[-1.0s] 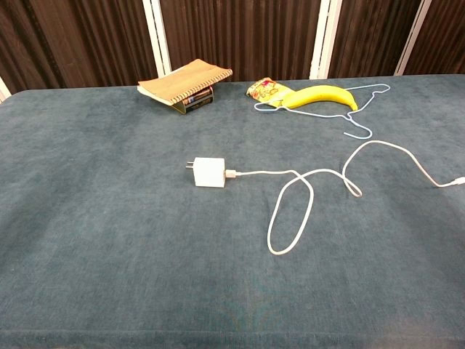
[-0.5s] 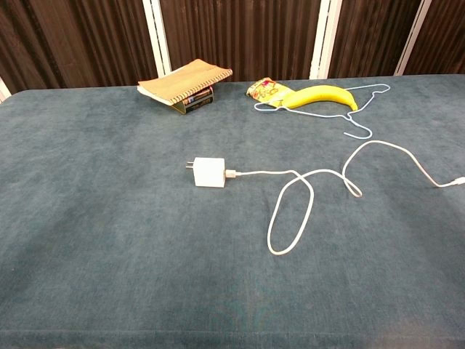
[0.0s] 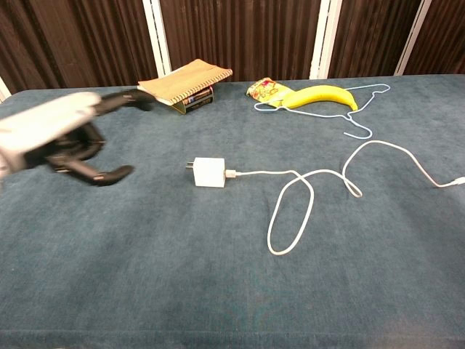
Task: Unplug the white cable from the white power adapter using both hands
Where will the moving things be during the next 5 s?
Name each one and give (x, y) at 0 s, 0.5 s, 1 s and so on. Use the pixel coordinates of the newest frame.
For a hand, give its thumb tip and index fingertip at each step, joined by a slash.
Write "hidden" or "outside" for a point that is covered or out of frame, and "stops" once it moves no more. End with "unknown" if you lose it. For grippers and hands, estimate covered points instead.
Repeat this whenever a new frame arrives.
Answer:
white power adapter: (209, 172) (209, 172) (209, 172) (209, 173) (211, 170) (216, 158) (191, 140) (172, 126) (173, 124) (170, 121) (171, 120)
white USB cable: (333, 186) (333, 186) (333, 186) (334, 188) (336, 192) (338, 195) (329, 187) (319, 178) (318, 177) (317, 176) (316, 173)
left hand: (132, 169)/(155, 100) (215, 176)/(232, 121) (211, 185)/(224, 147) (210, 184)/(218, 160) (213, 175)/(217, 157) (218, 164)/(221, 144) (192, 146)/(195, 122) (173, 132)/(178, 107) (174, 129)/(179, 104) (171, 126)/(176, 101) (172, 125)/(176, 100)
right hand: outside outside outside outside outside outside (372, 97)/(371, 57) (264, 105)/(267, 80) (204, 121)/(209, 101) (196, 121)/(203, 109) (196, 118)/(203, 107)

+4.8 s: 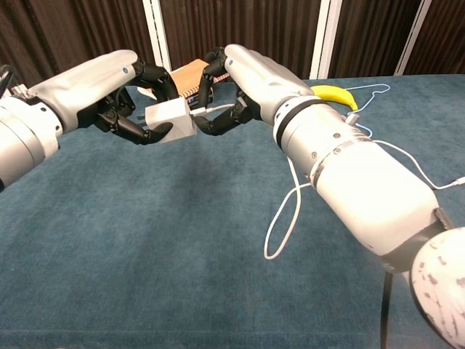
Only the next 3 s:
white power adapter: (170, 120) (172, 120) (169, 122) (157, 142) (147, 174) (159, 183) (162, 184)
white USB cable: (316, 173) (316, 173) (319, 176) (334, 185) (352, 191) stops
left hand: (172, 125)/(176, 100) (173, 126)/(177, 100) (169, 128)/(174, 102) (156, 147)/(162, 124) (145, 179)/(153, 159) (143, 175)/(163, 141) (67, 156)/(95, 88)
right hand: (195, 119)/(201, 108) (198, 116)/(206, 107) (212, 113)/(221, 104) (267, 122)/(275, 115) (328, 138)/(324, 134) (338, 145)/(332, 101) outside

